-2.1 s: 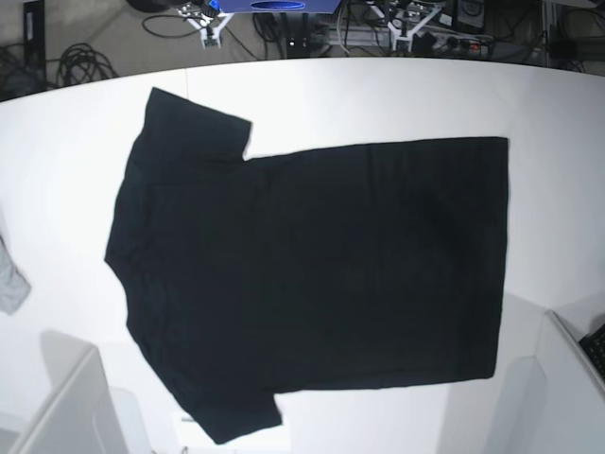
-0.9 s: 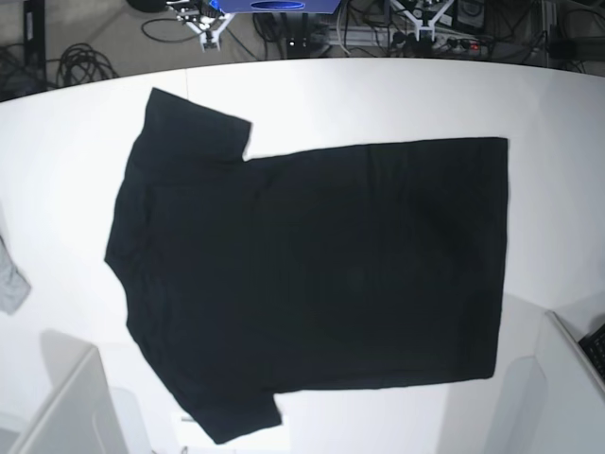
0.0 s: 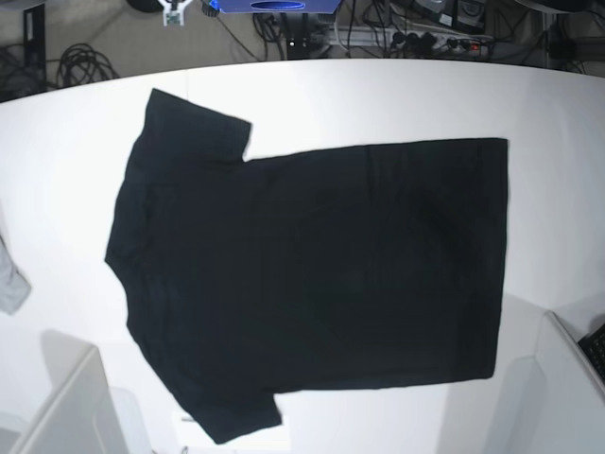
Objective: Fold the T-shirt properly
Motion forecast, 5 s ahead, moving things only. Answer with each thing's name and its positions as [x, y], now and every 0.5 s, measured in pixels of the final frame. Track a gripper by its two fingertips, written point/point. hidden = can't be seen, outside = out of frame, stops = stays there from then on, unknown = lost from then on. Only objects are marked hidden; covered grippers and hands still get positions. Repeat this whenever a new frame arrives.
black T-shirt: [297, 265] [297, 265] [297, 265] [297, 265] [297, 265] [297, 265] [297, 265] [297, 265] [297, 265] [298, 259] [301, 240]
robot's left gripper: outside [505, 11]/[505, 11] [546, 60]/[545, 60] [559, 113]/[535, 117] [598, 133]/[575, 136] [595, 132]/[573, 135] [558, 134]/[537, 138] [535, 148]/[506, 154] [496, 164]/[478, 168] [494, 156]/[494, 157] [497, 131]/[496, 131]
robot's right gripper: [186, 2]/[186, 2] [162, 22]/[161, 22] [125, 80]/[124, 80] [163, 146]/[136, 131] [148, 146]/[129, 130] [165, 148]/[145, 133] [153, 138]/[153, 137] [154, 139]/[153, 138] [154, 139]/[153, 139] [153, 137]/[153, 137] [155, 103]/[155, 103]

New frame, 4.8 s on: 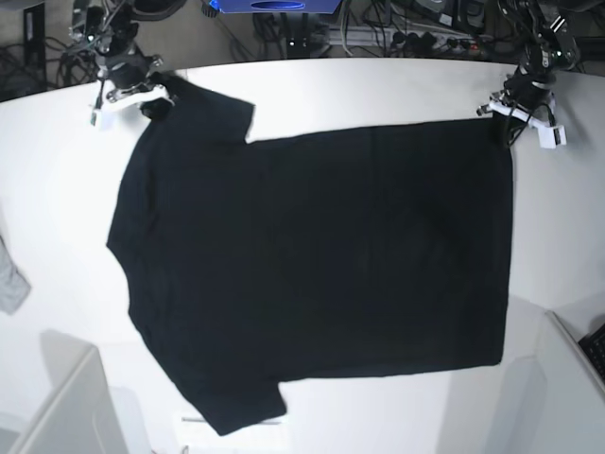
black T-shirt: [301, 250] [301, 225] [303, 231] [306, 236] [309, 253] [311, 266] [310, 273] stops
robot's left gripper: [497, 141]/[496, 141] [498, 116]/[497, 116] [499, 123]/[498, 123] [506, 147]/[505, 148] [515, 176]/[514, 176] [518, 196]/[517, 196] [524, 213]/[523, 213] [527, 220]/[526, 221] [507, 236]/[506, 236] [525, 231]/[500, 240] [577, 175]/[552, 195]
robot's right gripper: [154, 118]/[154, 118] [156, 87]/[156, 87] [151, 126]/[150, 126] [151, 158]/[151, 158] [160, 215]/[159, 214] [162, 238]/[162, 238] [165, 261]/[164, 261] [162, 281]/[161, 281] [166, 284]/[165, 284] [166, 285]/[153, 272] [131, 201]/[121, 172]

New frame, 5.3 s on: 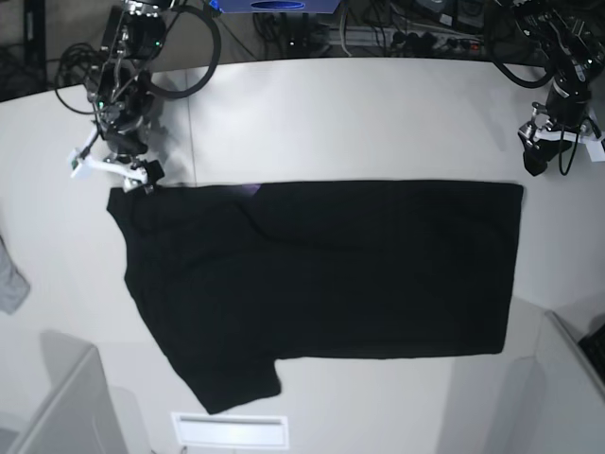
black T-shirt: [311, 276] [311, 276] [311, 276] [311, 276] [321, 249] [317, 213] [317, 183] [316, 178] stops
robot's left gripper: [555, 156]/[532, 174] [547, 160]/[525, 180] [534, 191]/[515, 210] [511, 200]/[510, 201] [527, 171]/[525, 172] [527, 143]/[525, 143] [529, 111]/[527, 111] [531, 98]/[517, 102] [591, 112]/[560, 127] [603, 162]/[571, 176] [581, 178]/[569, 182]
robot's right gripper: [134, 195]/[123, 166] [129, 214]/[117, 186] [129, 213]/[117, 185] [120, 204]/[119, 202] [112, 191]/[111, 189] [109, 141]/[108, 139] [108, 109]/[107, 107] [108, 107]/[106, 102] [76, 136]/[64, 112] [133, 240]/[113, 221] [173, 304]/[147, 287]

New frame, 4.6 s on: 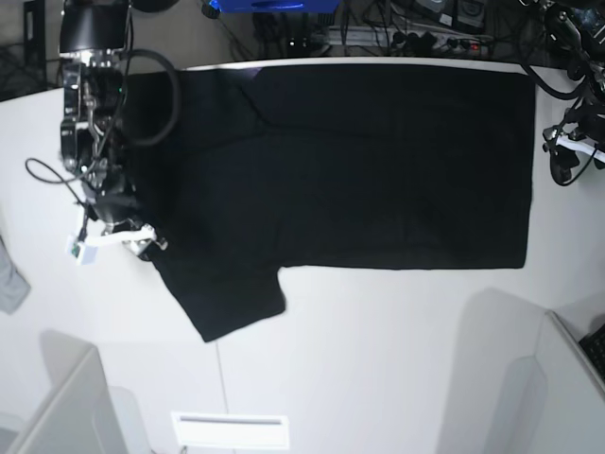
robot's left gripper: [595, 169]/[561, 181] [578, 179]/[573, 181] [581, 174]/[579, 175] [580, 174]/[578, 175] [583, 186]/[547, 200] [569, 235]/[532, 246] [538, 262]/[503, 273] [538, 265]/[503, 276] [521, 267]/[520, 267] [522, 264]/[521, 264] [522, 271]/[520, 271]
robot's right gripper: [144, 258]/[124, 239] [177, 312]/[151, 296] [184, 319]/[157, 308] [196, 315]/[169, 305] [181, 307]/[181, 307] [181, 308]/[180, 307] [181, 307]/[180, 307] [181, 307]/[180, 307] [181, 307]/[180, 307] [179, 313]/[178, 312] [170, 301]/[170, 301]

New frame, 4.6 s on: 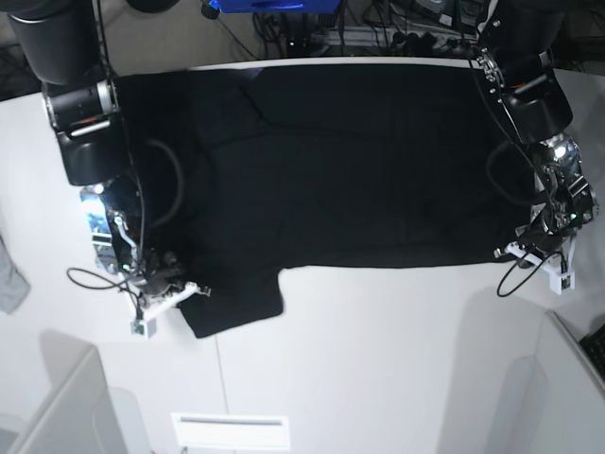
black T-shirt: [315, 174] [315, 169] [315, 163] [315, 158] [314, 150] [314, 142] [315, 135] [316, 130] stops
robot's left gripper: [520, 267]/[519, 267] [524, 266]/[523, 267] [538, 250]/[537, 251] [536, 231]/[535, 231] [537, 216]/[536, 216] [536, 211]/[535, 211] [532, 204]/[531, 205] [528, 181]/[527, 181] [534, 157]/[533, 157] [540, 155]/[528, 155] [535, 157]/[534, 157]
robot's right gripper: [179, 310]/[179, 310] [173, 296]/[173, 296] [161, 284]/[160, 284] [138, 265]/[138, 264] [137, 239]/[136, 238] [118, 225]/[117, 225] [119, 198]/[119, 197] [113, 164]/[113, 164] [116, 139]/[116, 139] [121, 137]/[108, 126] [116, 153]/[116, 152]

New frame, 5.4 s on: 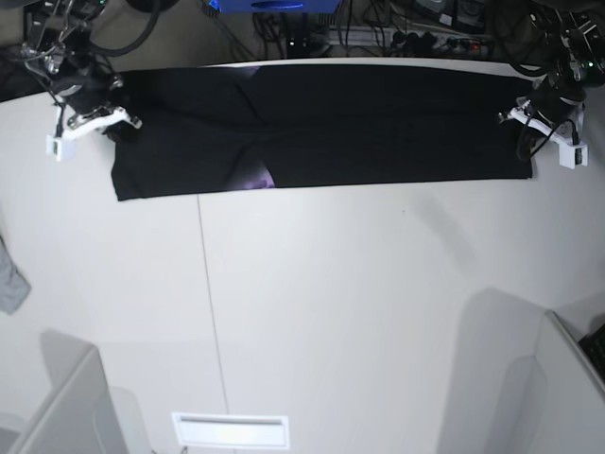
black T-shirt: [316, 128] [317, 130] [318, 176] [317, 183] [316, 189] [316, 196] [316, 196] [316, 196] [330, 196] [328, 194] [312, 194]
robot's left gripper: [516, 149]/[515, 149] [501, 142]/[500, 142] [499, 185]/[498, 186] [490, 213]/[490, 213] [549, 218]/[548, 218] [563, 195]/[519, 201] [516, 195]/[484, 200] [503, 197]/[500, 197] [524, 208]/[521, 208] [514, 210]/[510, 210] [458, 206]/[454, 205]
robot's right gripper: [125, 146]/[124, 146] [144, 148]/[144, 148] [149, 193]/[149, 193] [142, 212]/[142, 211] [141, 222]/[141, 222] [167, 214]/[167, 214] [166, 208]/[166, 208] [166, 204]/[166, 204] [175, 204]/[175, 203] stops

